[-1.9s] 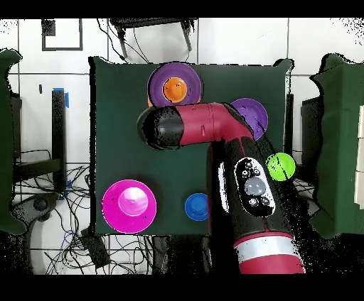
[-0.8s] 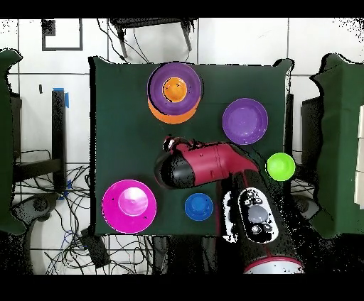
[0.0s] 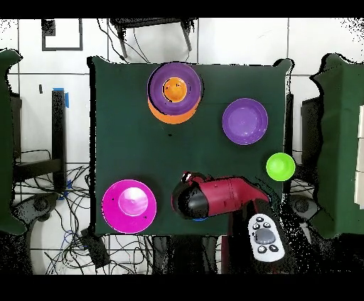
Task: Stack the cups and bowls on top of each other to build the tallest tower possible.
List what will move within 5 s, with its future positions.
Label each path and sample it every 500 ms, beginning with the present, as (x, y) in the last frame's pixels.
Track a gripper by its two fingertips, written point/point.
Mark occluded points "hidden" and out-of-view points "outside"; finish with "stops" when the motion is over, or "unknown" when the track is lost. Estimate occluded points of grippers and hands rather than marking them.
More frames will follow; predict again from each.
dark blue cup: (199, 207) hidden (199, 207) (199, 207) (199, 207) (196, 211) (198, 214) (206, 211) hidden (205, 196) (205, 196)
gripper: (198, 173)/(209, 176) (199, 183)/(209, 186) (194, 192)/(205, 195) (187, 206)/(197, 210) (183, 207)/(193, 210) (181, 209)/(191, 211) (186, 213)/(188, 213) (192, 207)/(192, 207) (195, 209)/(195, 209) (185, 192)/(195, 197) (180, 185)/(189, 190)

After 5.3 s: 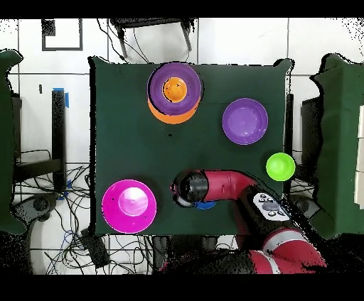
dark blue cup: (205, 196) (205, 196) hidden hidden hidden hidden hidden (212, 204) (212, 202) (209, 196) (207, 189)
gripper: (181, 186)/(190, 191) (188, 187)/(198, 190) (192, 180)/(202, 183) (188, 177)/(198, 180) (194, 183)/(204, 186) (200, 188)/(210, 192) (200, 191)/(209, 195) (198, 194)/(208, 198) (201, 195)/(201, 195) (198, 191)/(198, 191) (190, 175)/(190, 175)

